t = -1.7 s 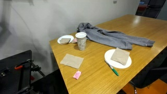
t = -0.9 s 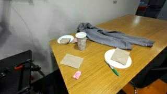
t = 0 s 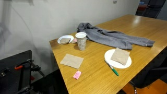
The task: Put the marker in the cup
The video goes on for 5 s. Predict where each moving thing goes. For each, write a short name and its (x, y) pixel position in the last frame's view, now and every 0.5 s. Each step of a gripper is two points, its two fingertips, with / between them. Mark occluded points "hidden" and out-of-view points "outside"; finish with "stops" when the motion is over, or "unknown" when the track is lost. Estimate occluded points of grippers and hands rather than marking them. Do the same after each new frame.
gripper: outside outside (88, 1)/outside (96, 17)/(105, 8) (103, 34)/(114, 25) (106, 46)/(117, 37) (107, 53)/(118, 45) (108, 63)/(119, 56) (105, 69)/(117, 63) (105, 69)/(117, 63) (106, 70)/(117, 63)

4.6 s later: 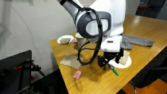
green-capped marker: (112, 68) (112, 68) (112, 68) (112, 68) (112, 68) (112, 66) (113, 59) (113, 47) (113, 35) (107, 24) (93, 16)
gripper: (105, 70)/(116, 63) (107, 70)/(118, 63) (108, 70)/(119, 64) (109, 73)/(119, 67) (112, 74)/(118, 70) (115, 72)/(117, 71) (117, 64)/(118, 63) (121, 49)/(122, 47) (121, 35)/(122, 34) (113, 24)/(113, 23) (102, 14)/(101, 13)

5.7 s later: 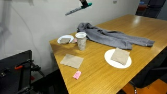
green-capped marker: (79, 9) (79, 10) (79, 16) (78, 15) (78, 14) (77, 13) (76, 11) (75, 10) (73, 9) (72, 7) hidden
gripper: (87, 6)/(87, 6) (87, 7)/(87, 7) (86, 15)/(86, 14) (83, 17)/(82, 16) (82, 14)/(81, 13) (82, 10)/(80, 10) (80, 7)/(78, 7) (78, 6)/(76, 6) (76, 4)/(75, 4) (74, 0)/(73, 0) (75, 1)/(73, 1)

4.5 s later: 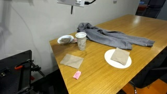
gripper: (74, 0)/(72, 0) (75, 2)/(73, 2) (77, 7)/(75, 7) (77, 14)/(75, 14) (79, 19)/(77, 19) (80, 23)/(78, 23) (82, 25)/(80, 25) (84, 23)/(83, 23) (84, 25)/(82, 25) (86, 27)/(80, 27) (88, 23)/(77, 23)

